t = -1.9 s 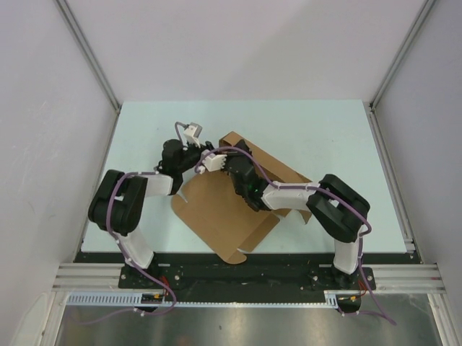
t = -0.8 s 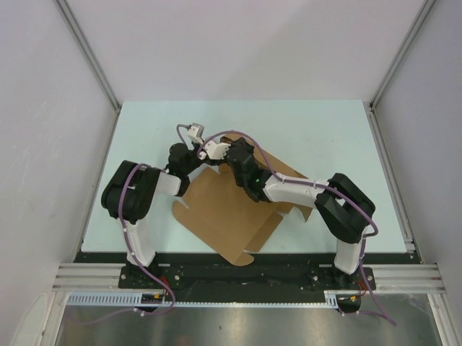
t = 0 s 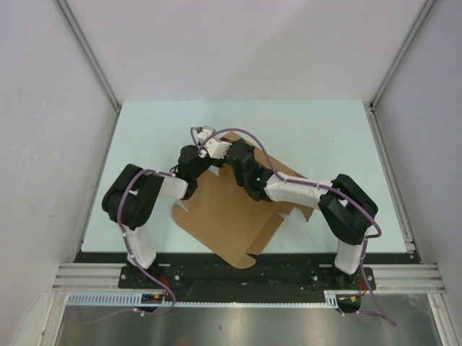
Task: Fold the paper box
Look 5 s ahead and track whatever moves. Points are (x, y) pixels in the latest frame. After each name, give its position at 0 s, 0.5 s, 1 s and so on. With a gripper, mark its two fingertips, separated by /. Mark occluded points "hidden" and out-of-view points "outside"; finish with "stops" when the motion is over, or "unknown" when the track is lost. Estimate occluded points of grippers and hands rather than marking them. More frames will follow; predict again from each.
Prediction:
brown cardboard box: (240, 198) (242, 198) (247, 195) (251, 189) (254, 185) stops
robot's left gripper: (228, 147)/(229, 147) (225, 148)/(226, 148) (222, 148)/(222, 148) (219, 145)/(219, 145) (223, 136)/(223, 136) (224, 138)/(225, 139) (223, 136)/(229, 137) (220, 140)/(222, 141) (213, 144)/(226, 149) (216, 151)/(226, 152) (219, 149)/(226, 147)
robot's right gripper: (240, 141)/(240, 141) (236, 145)/(238, 142) (231, 150)/(240, 138) (233, 141)/(246, 128) (250, 121)/(267, 113) (243, 127)/(257, 120) (243, 128)/(255, 122) (240, 130)/(251, 124) stops

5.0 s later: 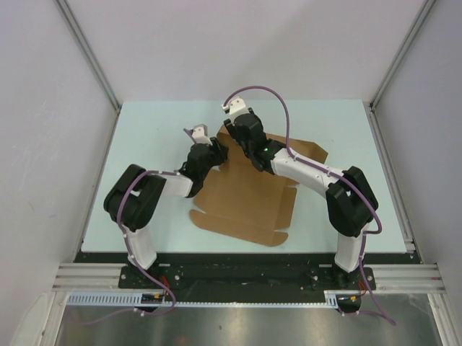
robot's left gripper: (219, 149)/(226, 147) (220, 146)/(224, 145) (220, 147)/(223, 147) (214, 148)/(223, 147) (206, 146)/(216, 145) (196, 142)/(208, 140) (199, 112)/(212, 110) (230, 96)/(241, 97) (235, 108)/(245, 109) stops
robot's right gripper: (238, 130)/(249, 124) (237, 127)/(248, 122) (237, 127)/(248, 122) (238, 131)/(249, 125) (242, 120)/(257, 113) (244, 130)/(256, 123) (241, 131)/(253, 125) (256, 116)/(271, 110) (303, 134)/(318, 135) (291, 147)/(306, 144) (292, 144)/(303, 139)

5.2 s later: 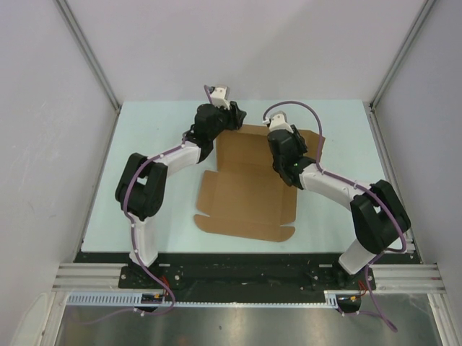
robot's right gripper: (297, 141)/(302, 139) (294, 143)/(294, 143) (290, 146)/(290, 146) (281, 150)/(289, 150) (285, 148)/(299, 149) (297, 182)/(307, 186) (291, 180)/(299, 184) (295, 174)/(301, 177) (289, 171)/(290, 171) (278, 172)/(279, 173) (271, 176)/(277, 178)

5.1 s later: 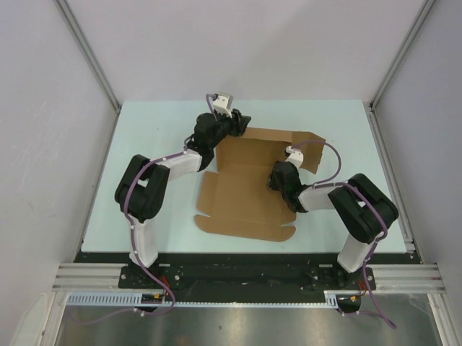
robot's left gripper: (242, 115)/(250, 118) (242, 115)/(250, 118) (242, 115)/(250, 118) (242, 115)/(250, 118) (242, 115)/(251, 119) (242, 115)/(251, 119) (242, 117)/(251, 120) (243, 117)/(251, 120) (243, 117)/(251, 120) (246, 116)/(255, 119) (250, 112)/(259, 115)
robot's right gripper: (270, 176)/(277, 178) (273, 169)/(285, 170) (323, 149)/(333, 154) (332, 147)/(338, 154) (306, 146)/(312, 150) (295, 150)/(301, 153) (300, 153)/(309, 156) (299, 178)/(305, 180) (288, 210)/(291, 211) (288, 212)/(291, 213) (291, 183)/(301, 186)

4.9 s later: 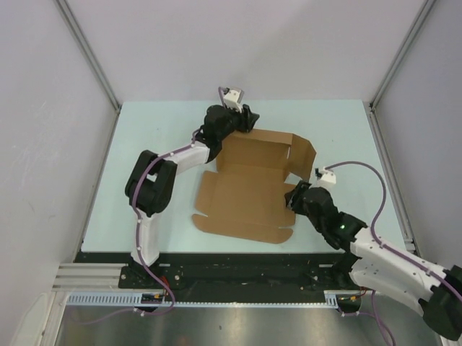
robot's left gripper: (250, 112)/(259, 116) (247, 107)/(256, 110) (235, 111)/(251, 119) (236, 109)/(255, 128) (235, 117)/(251, 137) (200, 133)/(223, 143) (204, 141)/(223, 147) (213, 137)/(222, 140) (221, 136)/(221, 136) (217, 135)/(217, 135) (217, 135)/(217, 135)
robot's right gripper: (287, 194)/(296, 197) (324, 167)/(333, 173) (331, 165)/(341, 172) (326, 163)/(335, 170) (325, 162)/(333, 169) (324, 160)/(333, 166) (324, 158)/(333, 165) (325, 159)/(333, 165) (329, 161)/(337, 168) (310, 165)/(317, 169) (296, 164)/(303, 167)

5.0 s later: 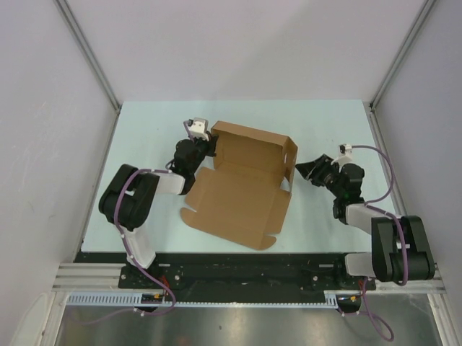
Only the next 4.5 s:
brown cardboard box: (242, 185) (238, 185) (233, 185) (228, 185) (231, 185) (237, 186) (243, 187) (247, 186) (249, 186) (246, 189)
robot's right gripper: (296, 164)/(303, 167) (285, 161)/(292, 163) (276, 164)/(285, 164) (272, 167)/(281, 166) (264, 172)/(273, 170) (268, 169)/(278, 167) (272, 166)/(288, 165) (280, 160)/(288, 161) (277, 160)/(289, 160) (273, 167)/(288, 167)

